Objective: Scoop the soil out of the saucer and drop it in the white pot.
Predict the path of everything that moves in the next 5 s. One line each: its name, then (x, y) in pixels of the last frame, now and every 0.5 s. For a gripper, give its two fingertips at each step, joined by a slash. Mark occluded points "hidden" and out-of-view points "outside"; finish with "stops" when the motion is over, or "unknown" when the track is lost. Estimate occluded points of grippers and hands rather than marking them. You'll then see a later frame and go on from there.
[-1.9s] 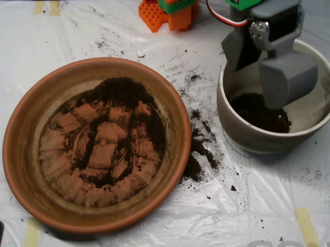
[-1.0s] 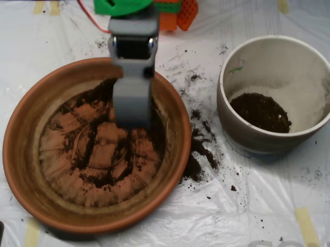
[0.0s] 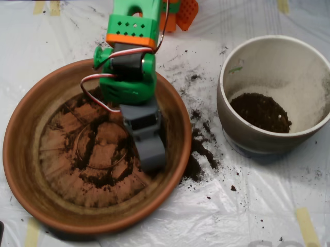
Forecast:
dark soil: (129, 104) (129, 104) (129, 103) (129, 103) (129, 103) (129, 103) (129, 103) (129, 103) (128, 102) (125, 98) (124, 97)
gripper: (137, 138)/(146, 171) (141, 126)/(155, 151) (136, 116)/(145, 126) (133, 111)/(133, 111) (159, 102)/(159, 102) (153, 109)/(164, 140) (136, 119)/(141, 154) (141, 122)/(150, 157) (139, 120)/(148, 137) (135, 108)/(135, 108) (158, 102)/(158, 102)

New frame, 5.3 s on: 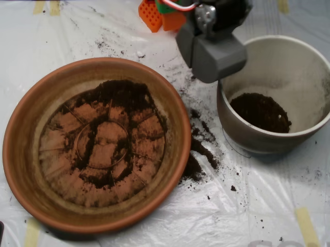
gripper: (213, 80)/(213, 80) (264, 76)/(311, 90) (231, 71)/(276, 100) (158, 80)/(159, 113) (144, 84)/(134, 113) (131, 104)/(121, 133) (122, 116)/(115, 138) (123, 112)/(117, 132) (122, 110)/(117, 128) (122, 105)/(119, 121) (122, 100)/(120, 108)

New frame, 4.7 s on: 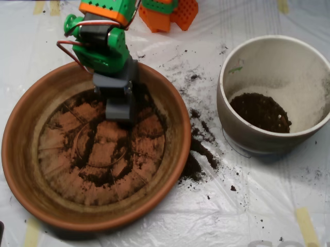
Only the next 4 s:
gripper: (121, 104)/(118, 117) (123, 99)/(123, 101) (121, 100)/(121, 100) (176, 81)/(176, 81) (262, 76)/(285, 84) (252, 48)/(303, 54) (201, 17)/(215, 6) (184, 41)/(186, 39) (192, 70)/(192, 70)

